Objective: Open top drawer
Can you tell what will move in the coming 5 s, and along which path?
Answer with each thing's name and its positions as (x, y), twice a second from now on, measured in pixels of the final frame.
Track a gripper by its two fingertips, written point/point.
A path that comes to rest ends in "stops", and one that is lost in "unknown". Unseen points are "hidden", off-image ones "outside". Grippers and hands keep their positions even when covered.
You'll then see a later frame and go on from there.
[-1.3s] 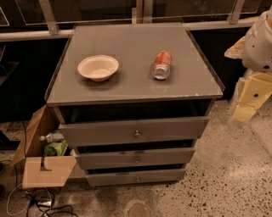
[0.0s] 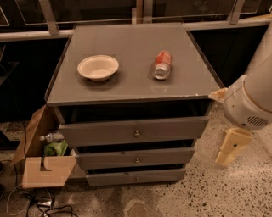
robot gripper with yellow fingers: (209, 96)/(219, 166) (200, 107)/(210, 173) (188, 116)/(194, 177) (177, 121)/(178, 177) (170, 118)/(170, 169) (166, 115)/(166, 163) (165, 114)/(165, 159) (164, 113)/(165, 155) (164, 116)/(164, 156) (165, 119)/(164, 160) (165, 120)/(165, 162)

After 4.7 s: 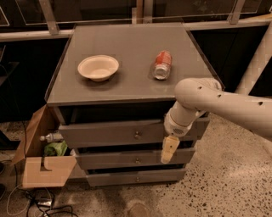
grey top drawer: (134, 125) (134, 125) (134, 127) (135, 130) (135, 131) (135, 133) (135, 134) (135, 134) (136, 135) (136, 138) (136, 139)
robot gripper with yellow fingers: (165, 120)/(164, 162) (166, 120)/(165, 163) (166, 120)/(166, 164) (170, 124)/(170, 171) (172, 124)/(171, 173) (172, 123)/(172, 171) (172, 121)/(172, 170) (170, 129)/(170, 174) (170, 133)/(169, 177) (172, 135)/(170, 181) (173, 136)/(171, 182)

